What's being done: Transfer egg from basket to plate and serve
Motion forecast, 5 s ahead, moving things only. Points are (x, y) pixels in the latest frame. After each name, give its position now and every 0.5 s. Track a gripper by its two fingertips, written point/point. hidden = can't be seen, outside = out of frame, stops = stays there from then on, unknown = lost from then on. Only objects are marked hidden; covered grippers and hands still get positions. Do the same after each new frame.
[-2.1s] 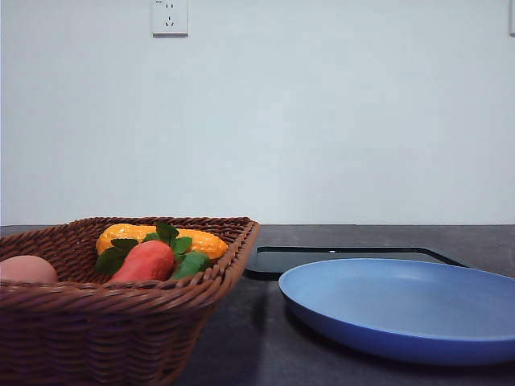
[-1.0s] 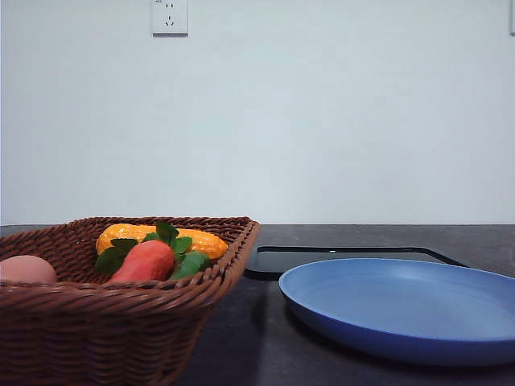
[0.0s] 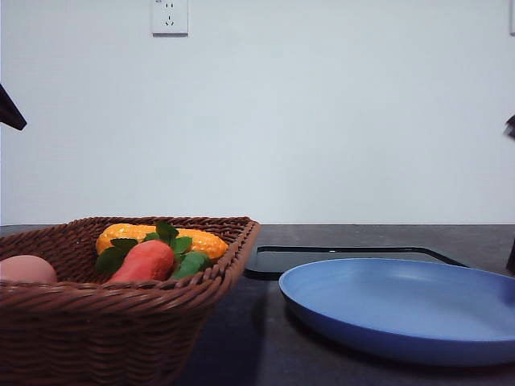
brown egg: (26, 279) (26, 279) (26, 279) (26, 279) (26, 279) (28, 280) (31, 280) (66, 248) (184, 139) (256, 164) (328, 189)
blue plate: (412, 310) (408, 308) (417, 267) (435, 217) (437, 212) (437, 212) (437, 212) (436, 212) (431, 210) (425, 216) (420, 222)
left gripper: (26, 124)/(21, 129) (27, 124)/(22, 129) (35, 101)/(29, 106) (36, 125)/(12, 129) (55, 228)/(2, 229) (63, 268)/(9, 263) (67, 299)/(16, 290) (90, 265)/(50, 255) (216, 143)/(161, 145) (292, 168)/(232, 175) (367, 192)/(302, 205)
right gripper: (509, 270)/(513, 314) (504, 299)/(513, 327) (502, 278)/(513, 293) outside outside outside outside outside outside outside (513, 210)/(513, 227)

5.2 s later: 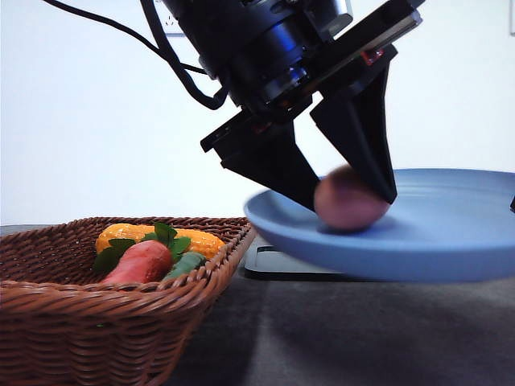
brown egg: (352, 198) (299, 198) (308, 180) (312, 200) (315, 223) (317, 243) stops
blue plate: (418, 224) (422, 232) (378, 203) (368, 217) (361, 235) (355, 250) stops
left gripper: (393, 200)/(326, 216) (381, 103)/(306, 140) outside outside outside outside outside (42, 64)/(35, 68) outside outside outside
right gripper: (513, 210)/(513, 227) outside (460, 193)/(473, 206) (442, 210)/(457, 224) (421, 227)/(440, 243) (409, 235)/(429, 251) (451, 171)/(458, 177) (458, 82)/(465, 87) (470, 53)/(476, 59) (480, 67)/(484, 75) (479, 70)/(484, 77)

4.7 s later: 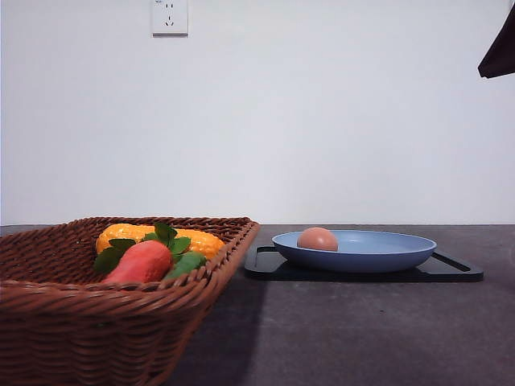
right gripper: (479, 70)/(484, 77) (479, 70)/(484, 77) (479, 70)/(484, 77) (479, 70)/(484, 77) (479, 70)/(484, 77) (481, 67)/(486, 74) (492, 56)/(497, 64) outside outside outside outside

